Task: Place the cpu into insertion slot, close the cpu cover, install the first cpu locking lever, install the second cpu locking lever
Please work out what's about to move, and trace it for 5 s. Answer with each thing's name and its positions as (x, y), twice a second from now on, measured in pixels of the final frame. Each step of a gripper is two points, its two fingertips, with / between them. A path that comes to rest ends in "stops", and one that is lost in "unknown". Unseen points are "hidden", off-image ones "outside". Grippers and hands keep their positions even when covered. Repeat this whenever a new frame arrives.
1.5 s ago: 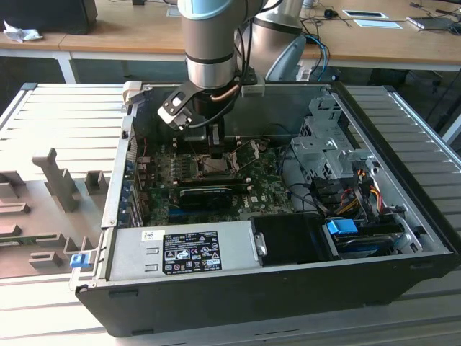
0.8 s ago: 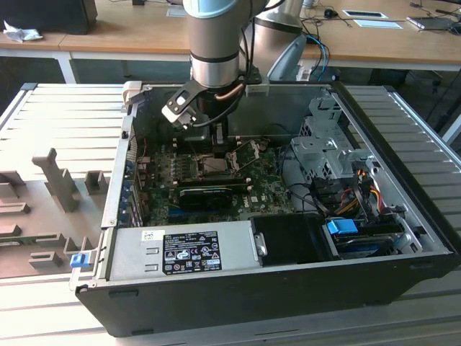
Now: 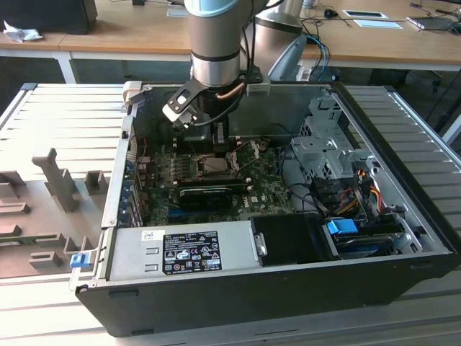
gripper: (223, 163)/(223, 161) (223, 161)/(223, 159) (226, 160)/(226, 158) (226, 157)/(226, 155) (227, 156)/(226, 154) (227, 155)/(226, 153) (228, 153)/(228, 151) (235, 152)/(234, 150) (237, 152)/(237, 150) (242, 152)/(241, 150) (249, 151)/(248, 149)

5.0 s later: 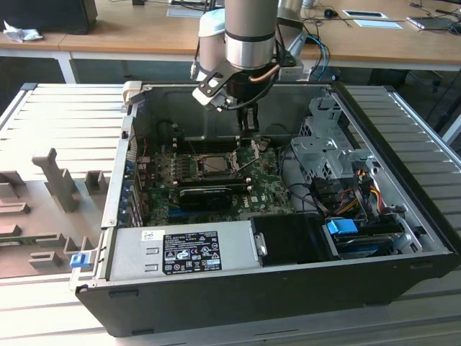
metal CPU socket cover: (245, 155) (245, 155) (245, 155) (245, 155) (245, 155) (245, 155) (245, 155) (244, 154) (240, 153) (233, 152) (223, 159)
gripper: (249, 151)/(248, 149) (252, 151)/(252, 149) (259, 150)/(259, 148) (263, 151)/(263, 149) (269, 151)/(268, 149) (271, 152)/(270, 150) (270, 153)/(269, 152) (267, 153)/(266, 152) (259, 152)/(258, 150) (250, 153)/(249, 151) (241, 153)/(241, 151)

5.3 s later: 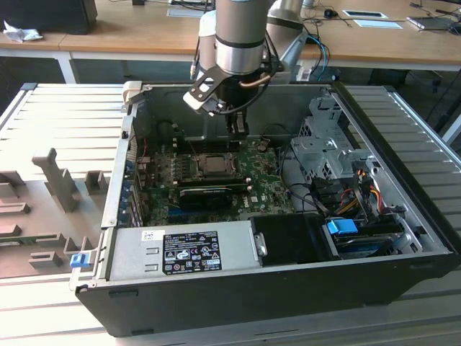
gripper: (236, 154)/(236, 152) (231, 155)/(231, 153) (230, 155)/(230, 153) (228, 156)/(228, 154) (228, 156)/(227, 154) (227, 156)/(227, 154) (227, 156)/(227, 154) (225, 156)/(225, 154) (222, 157)/(221, 155) stops

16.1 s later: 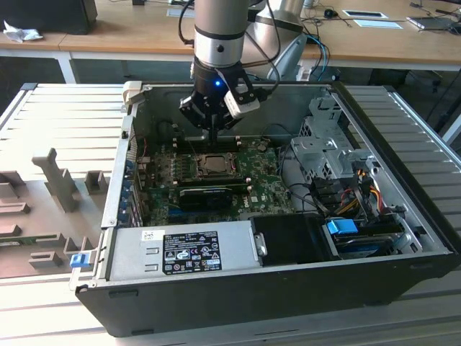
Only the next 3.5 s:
gripper: (215, 149)/(212, 149) (214, 149)/(212, 149) (211, 150)/(211, 150) (208, 149)/(208, 149) (206, 146)/(206, 146) (200, 147)/(200, 147) (194, 147)/(194, 147) (188, 147)/(188, 147)

